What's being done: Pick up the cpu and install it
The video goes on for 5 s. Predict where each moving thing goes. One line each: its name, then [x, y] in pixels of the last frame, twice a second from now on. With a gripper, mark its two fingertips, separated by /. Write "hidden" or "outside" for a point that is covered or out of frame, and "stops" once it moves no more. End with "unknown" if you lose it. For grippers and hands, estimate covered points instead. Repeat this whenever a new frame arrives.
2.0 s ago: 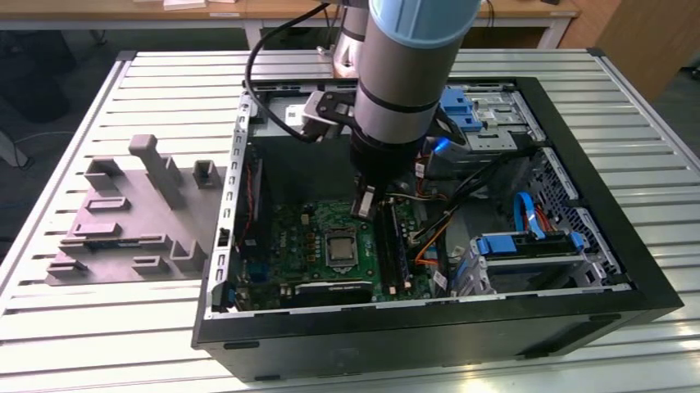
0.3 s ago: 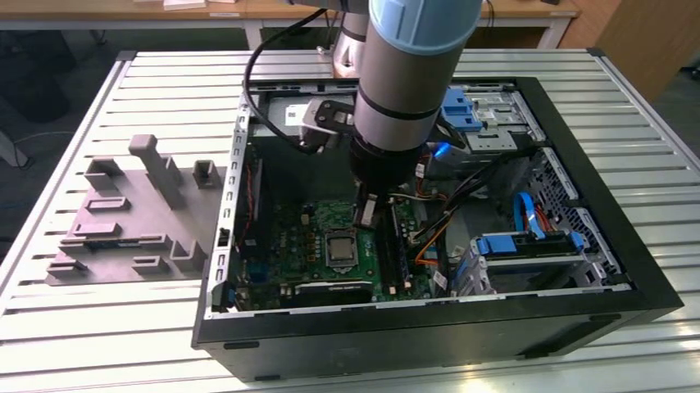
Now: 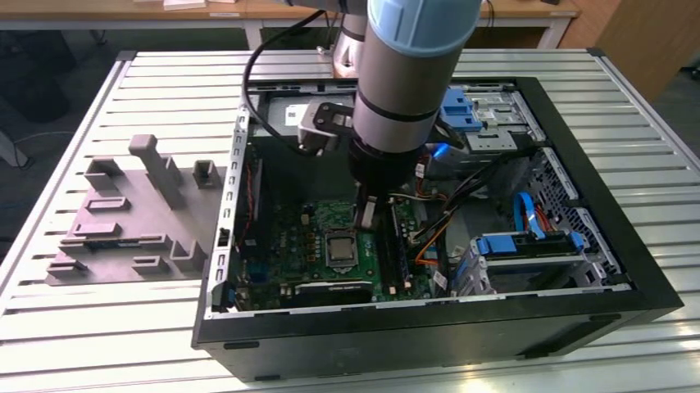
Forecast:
gripper: [368, 226]/[368, 226] [367, 229]/[367, 230] [367, 234]/[367, 234] [366, 238]/[365, 238] [365, 242]/[365, 242] [366, 245]/[366, 245] [366, 248]/[366, 249] [366, 253]/[366, 253] [366, 256]/[366, 256] stops

